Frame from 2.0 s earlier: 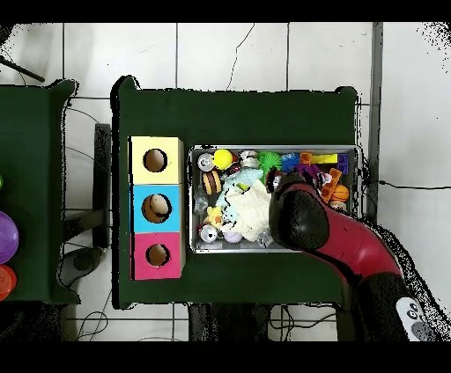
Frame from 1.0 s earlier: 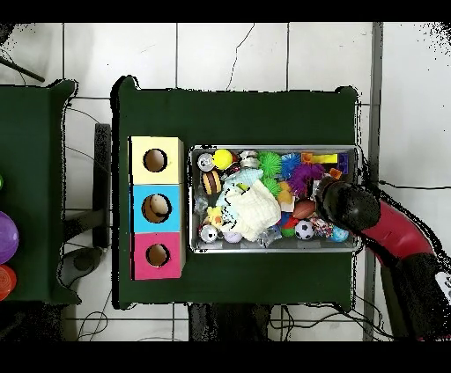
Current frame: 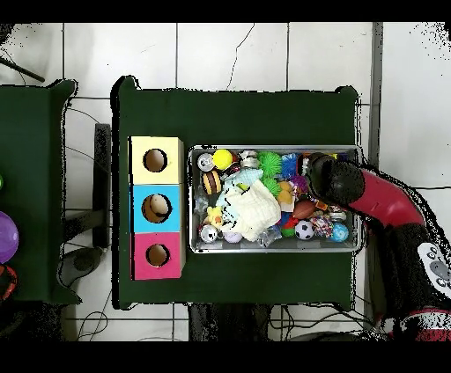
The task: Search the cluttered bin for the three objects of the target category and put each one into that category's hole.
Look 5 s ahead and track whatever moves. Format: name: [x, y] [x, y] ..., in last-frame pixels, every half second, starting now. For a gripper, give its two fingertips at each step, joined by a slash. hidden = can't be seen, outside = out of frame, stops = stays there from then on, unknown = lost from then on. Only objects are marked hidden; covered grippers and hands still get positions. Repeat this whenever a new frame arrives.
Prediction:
robot gripper: [302, 171]/[322, 171] [284, 168]/[304, 168] [285, 178]/[306, 178] [287, 194]/[308, 194] [282, 205]/[303, 205] [269, 208]/[290, 210] [255, 209]/[277, 211] [247, 208]/[268, 211] [239, 207]/[260, 211] [227, 208]/[248, 212] [225, 205]/[246, 209]

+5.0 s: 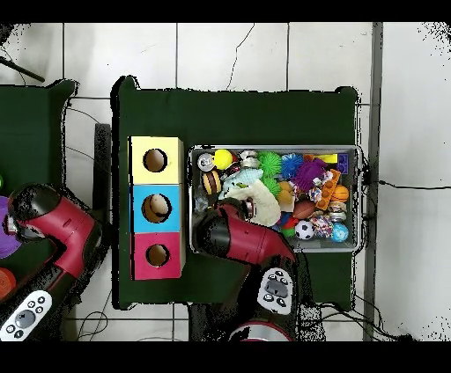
robot gripper: [225, 205]/[246, 209] [223, 205]/[244, 210] [222, 204]/[243, 208] [224, 200]/[245, 205] [224, 192]/[245, 197] [220, 188]/[241, 192] [217, 186]/[238, 191] [211, 185]/[232, 190] [204, 184]/[225, 188] [200, 181]/[222, 185] [199, 182]/[220, 185]

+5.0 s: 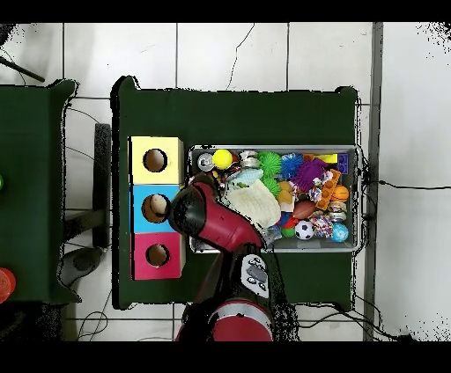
toy hamburger: [211, 182] [211, 182] [211, 183] [211, 186] [212, 192] [212, 197] [212, 199] [213, 198] [216, 193] stops
robot gripper: [199, 182]/[220, 185] [198, 184]/[219, 187] [197, 184]/[218, 187] [197, 186]/[218, 189] [197, 190]/[218, 192] [197, 193]/[218, 196] [196, 195]/[218, 198] [196, 200]/[217, 204] [197, 211]/[218, 214] stops

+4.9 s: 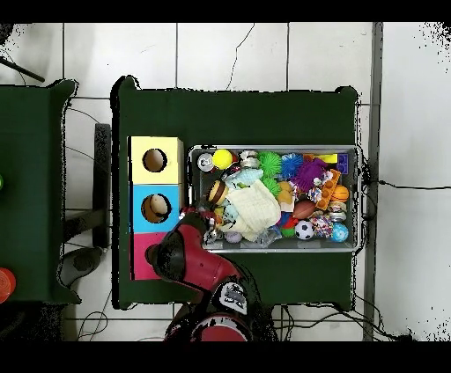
robot gripper: [197, 208]/[218, 212] [197, 205]/[218, 210] [198, 205]/[219, 209] [199, 206]/[220, 210] [199, 211]/[220, 215] [198, 222]/[219, 226] [197, 227]/[218, 231] [199, 228]/[220, 232] [199, 230]/[220, 233] [197, 228]/[217, 232] [196, 227]/[216, 231]

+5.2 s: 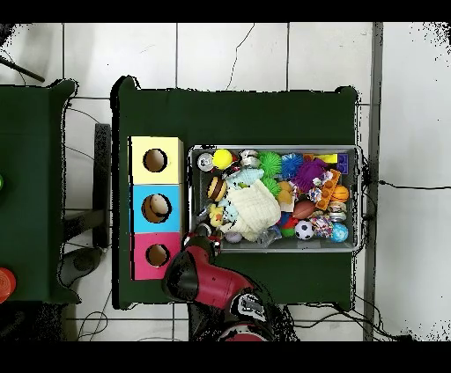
robot gripper: [196, 227]/[216, 231] [196, 226]/[217, 230] [196, 225]/[217, 229] [196, 224]/[217, 228] [197, 221]/[218, 225] [199, 215]/[220, 219] [199, 208]/[220, 212] [199, 209]/[221, 213] [200, 211]/[221, 215] [201, 211]/[219, 215] [204, 212]/[216, 215]

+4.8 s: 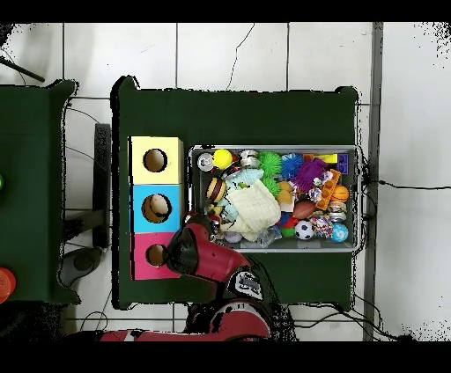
yellow plush toy: [215, 214] [215, 214] [215, 212] [216, 210] [216, 214] [211, 212] [214, 200] [215, 195] [214, 188] [213, 184] [213, 179]
robot gripper: [203, 212]/[217, 215] [205, 212]/[215, 215] [205, 210]/[215, 213] [206, 209]/[216, 212] [205, 213]/[215, 215] [201, 210]/[211, 213] [203, 201]/[213, 203] [205, 196]/[215, 199] [204, 190]/[213, 192] [202, 185]/[212, 188] [202, 180]/[211, 183]

